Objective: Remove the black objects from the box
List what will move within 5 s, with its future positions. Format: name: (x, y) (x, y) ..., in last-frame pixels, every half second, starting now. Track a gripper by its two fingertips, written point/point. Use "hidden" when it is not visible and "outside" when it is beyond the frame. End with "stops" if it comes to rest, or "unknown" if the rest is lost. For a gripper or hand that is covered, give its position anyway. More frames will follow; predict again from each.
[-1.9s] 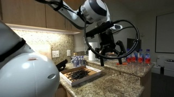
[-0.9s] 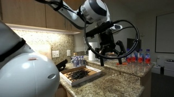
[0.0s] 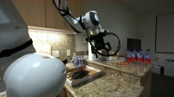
gripper: (109, 56)/(98, 58) (94, 54)/(86, 55) (92, 54)/(84, 54) (91, 57)/(83, 57) (86, 62)/(80, 61) (83, 67)/(77, 66) (84, 70)/(78, 70) (82, 74)/(77, 73) (81, 75)/(77, 74) (79, 74)/(78, 74) (79, 74)/(78, 73)

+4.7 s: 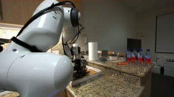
small bundle of black zip ties: (79, 73) (79, 72) (79, 69) (82, 65) (85, 62) (85, 59) (84, 55) (86, 54) (89, 59) (95, 70) (101, 78)
gripper: (79, 74)/(79, 74) (79, 72)/(78, 72) (79, 66)/(79, 66) (83, 63)/(82, 63) (86, 60)/(85, 60) (84, 54)/(83, 54) (83, 52)/(82, 52) (85, 50)/(84, 50) (89, 54)/(89, 54) (95, 63)/(94, 63) (100, 71)/(99, 71)

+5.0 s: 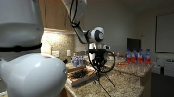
small bundle of black zip ties: (101, 78) (101, 82) (102, 85) (102, 86) stops
gripper: (100, 71)/(99, 71) (100, 79)/(99, 78) (101, 78)/(100, 78) (102, 78)/(100, 78) (105, 78)/(98, 77) (105, 74)/(96, 73) (102, 65)/(93, 65) (90, 58)/(82, 58) (84, 62)/(77, 62) (84, 67)/(77, 68) (84, 72)/(78, 72)

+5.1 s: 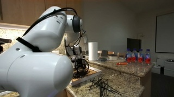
gripper: (84, 72)/(78, 73) (82, 74)/(77, 74) (81, 74)/(79, 74) (79, 74)/(79, 74) (79, 73)/(79, 73) (80, 67)/(79, 67) (80, 63)/(80, 63) (81, 66)/(78, 66) (85, 70)/(79, 70) (84, 72)/(78, 72) (82, 73)/(77, 73)

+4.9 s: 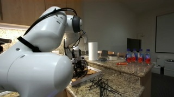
large bundle of black zip ties: (78, 74) (78, 74) (78, 74) (79, 71) (80, 65) (82, 60) (82, 56) (82, 53) (83, 50) (87, 52) (93, 59)
gripper: (83, 73)/(77, 73) (81, 73)/(78, 73) (80, 73)/(79, 73) (80, 71)/(79, 71) (81, 65)/(80, 65) (83, 61)/(82, 61) (84, 56)/(83, 56) (83, 52)/(82, 52) (83, 49)/(82, 50) (89, 52)/(88, 52) (95, 59)/(94, 59)

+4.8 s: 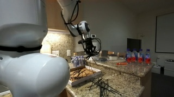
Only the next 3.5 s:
large bundle of black zip ties: (91, 55) (97, 64) (100, 72) (103, 81) (104, 86) stops
gripper: (93, 56)/(92, 56) (99, 65)/(97, 65) (103, 75)/(102, 75) (105, 80)/(103, 80) (107, 81)/(101, 81) (106, 76)/(98, 76) (99, 65)/(91, 66) (92, 57)/(85, 57)

